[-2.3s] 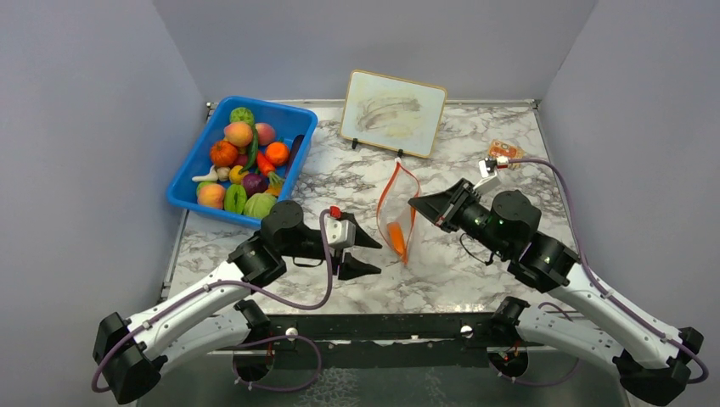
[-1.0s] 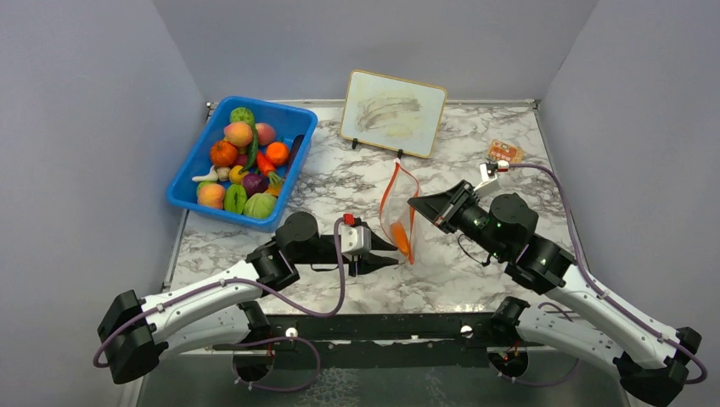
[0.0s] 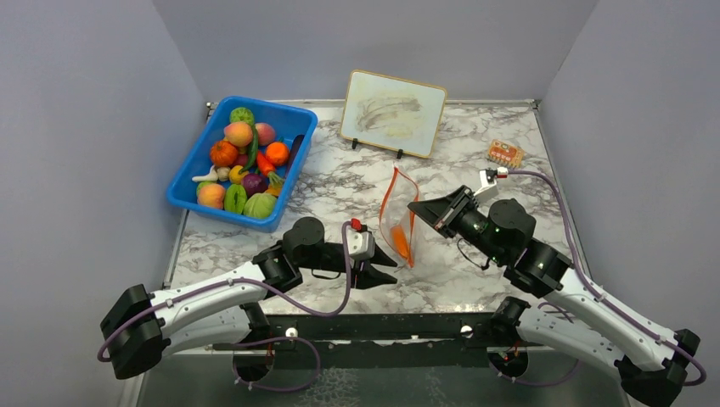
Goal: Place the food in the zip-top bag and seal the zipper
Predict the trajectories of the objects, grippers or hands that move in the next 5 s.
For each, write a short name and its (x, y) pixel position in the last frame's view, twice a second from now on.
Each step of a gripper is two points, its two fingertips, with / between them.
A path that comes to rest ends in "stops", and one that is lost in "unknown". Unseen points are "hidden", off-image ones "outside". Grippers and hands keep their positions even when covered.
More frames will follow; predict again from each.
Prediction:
clear zip-top bag with orange zipper: (398, 219) (395, 222) (393, 227) (394, 240) (395, 254) (389, 265) (382, 275) (377, 244) (374, 226) (374, 220) (383, 218)
dark red and orange food slice: (399, 239) (398, 243) (396, 247) (397, 251) (396, 259) (388, 267) (379, 275) (376, 240) (375, 220) (376, 211) (385, 207)
robot's left gripper: (399, 267)/(398, 280) (399, 270)/(399, 275) (400, 243)/(400, 243) (400, 217)/(400, 217) (382, 201)/(382, 202) (391, 200)/(391, 200) (387, 219)/(390, 222) (370, 202)/(387, 222) (339, 194)/(362, 209) (358, 214)/(359, 215) (387, 186)/(387, 186)
robot's right gripper: (411, 203)/(411, 204) (408, 205)/(409, 205) (403, 212)/(404, 212) (401, 214)/(402, 214) (390, 225)/(391, 225) (380, 227)/(381, 226) (382, 217)/(383, 216) (386, 214)/(386, 213) (387, 214)/(388, 213) (388, 210)/(389, 210) (410, 203)/(411, 203)

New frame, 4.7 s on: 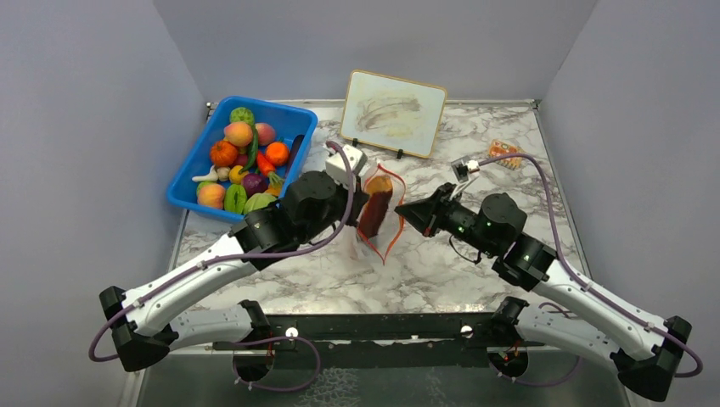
clear zip-top bag with orange zipper: (374, 217) (389, 218) (404, 219) (425, 234) (423, 221) (424, 242) (419, 241) (415, 240) (414, 238) (411, 238) (417, 225)
dark red and orange food slice: (376, 207) (392, 208) (407, 209) (424, 248) (425, 215) (421, 257) (418, 255) (416, 251) (419, 242) (414, 245) (418, 232)
orange peach: (238, 134) (238, 134) (238, 134) (238, 134) (238, 134) hidden hidden hidden hidden hidden (254, 118)
robot's left gripper: (368, 195)/(368, 195) (389, 198)/(389, 198) (389, 197)/(397, 202) (382, 162)/(402, 174) (314, 119)/(345, 126) (250, 114)/(282, 112) (223, 130)/(251, 124) (221, 135)/(250, 129) (223, 139)/(248, 133) (224, 135)/(245, 130) (239, 123)/(260, 117)
robot's right gripper: (396, 208)/(397, 207) (416, 197)/(417, 197) (423, 205)/(424, 205) (427, 207)/(428, 206) (438, 201)/(440, 201) (433, 209)/(435, 209) (431, 212)/(433, 211) (429, 214)/(430, 213) (428, 214)/(430, 214) (425, 216)/(426, 216) (426, 197)/(427, 196)

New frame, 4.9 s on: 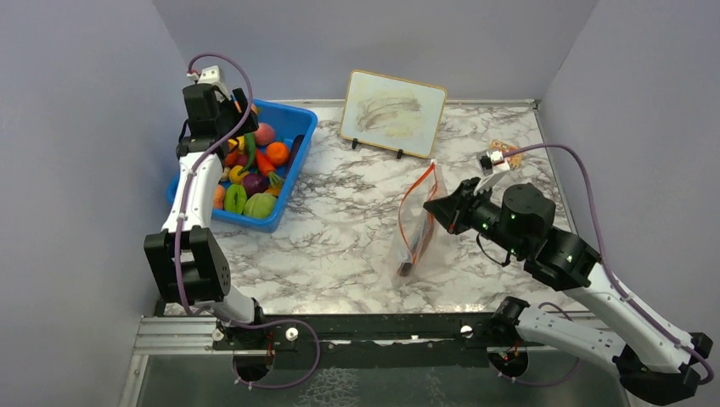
clear zip-top bag with orange zipper: (419, 225) (409, 223) (397, 236) (391, 239) (391, 239) (391, 241) (390, 243) (390, 242) (390, 239) (401, 230) (414, 220)
dark red and orange food slice: (420, 234) (411, 224) (406, 243) (398, 246) (396, 247) (397, 248) (397, 250) (397, 250) (399, 245) (411, 234) (426, 221)
orange peach: (244, 111) (297, 145) (330, 183) (350, 188) (377, 202) (385, 211) (384, 220) (392, 231) (389, 245) (399, 242) (413, 233)
robot's left gripper: (233, 122)/(254, 116) (280, 151)/(299, 149) (326, 193)/(342, 197) (342, 191)/(354, 197) (371, 205)/(380, 213) (379, 212)/(390, 219) (372, 223)/(386, 229) (371, 218)/(390, 229) (365, 207)/(383, 219) (372, 211)/(376, 214) (392, 207)/(392, 207)
robot's right gripper: (426, 202)/(427, 202) (424, 193)/(425, 192) (405, 216)/(406, 216) (400, 216)/(401, 216) (400, 217)/(402, 216) (403, 217)/(404, 217) (403, 216)/(404, 216) (402, 216)/(404, 216) (403, 215)/(404, 214) (404, 206)/(406, 206) (432, 191)/(434, 190)

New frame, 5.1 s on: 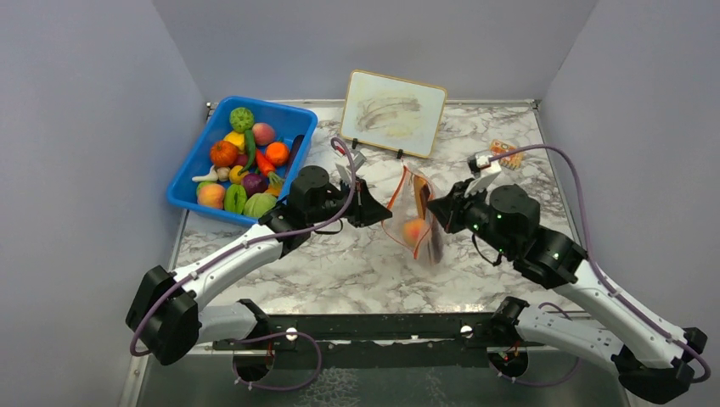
clear zip-top bag with orange zipper: (416, 218) (413, 226) (411, 234) (404, 237) stops
dark red and orange food slice: (429, 218) (424, 226) (420, 233) (412, 237) (405, 239) stops
orange peach: (416, 232) (416, 245) (416, 255) (406, 259) (395, 262) stops
robot's left gripper: (392, 212)/(392, 213) (373, 202)/(390, 211) (336, 166)/(366, 180) (263, 155)/(296, 160) (234, 169)/(258, 170) (227, 184)/(250, 184) (228, 191)/(247, 190) (232, 188)/(247, 187) (242, 174)/(250, 173) (235, 183)/(257, 182) (235, 190)/(254, 190)
robot's right gripper: (427, 201)/(429, 201) (418, 210)/(419, 209) (415, 210)/(416, 209) stops

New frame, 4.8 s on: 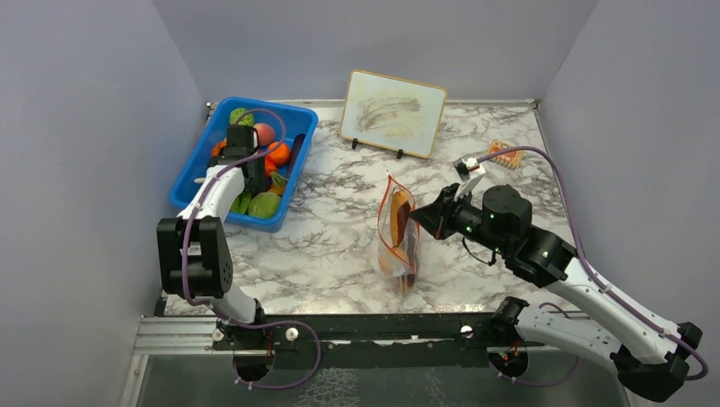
green star fruit: (240, 201) (240, 202) (241, 202) (242, 201) (243, 202) (243, 203) (242, 203) (243, 198) (262, 175) (310, 168) (359, 193)
robot's left gripper: (234, 189)/(254, 189) (232, 193)/(254, 194) (234, 189)/(248, 189) (239, 180)/(245, 179) (230, 184)/(256, 183) (234, 195)/(254, 195) (235, 194)/(252, 195) (231, 181)/(248, 181) (247, 158)/(264, 157) (302, 155)/(314, 156) (355, 177)/(363, 180)

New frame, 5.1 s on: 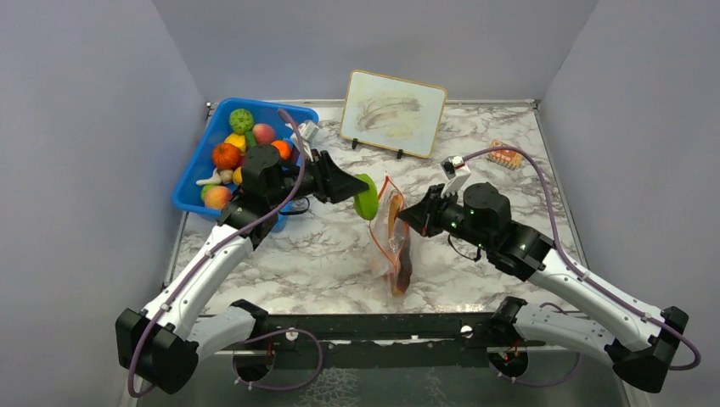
green star fruit: (366, 197) (387, 211) (384, 216) (390, 245) stops
robot's left gripper: (360, 181)/(368, 184) (382, 196)/(390, 199) (377, 201)/(387, 204) (378, 197)/(395, 204) (366, 179)/(384, 186) (291, 151)/(323, 158) (229, 163)/(263, 164) (210, 189)/(241, 190) (204, 196)/(234, 197) (208, 196)/(231, 198) (212, 193)/(234, 193)

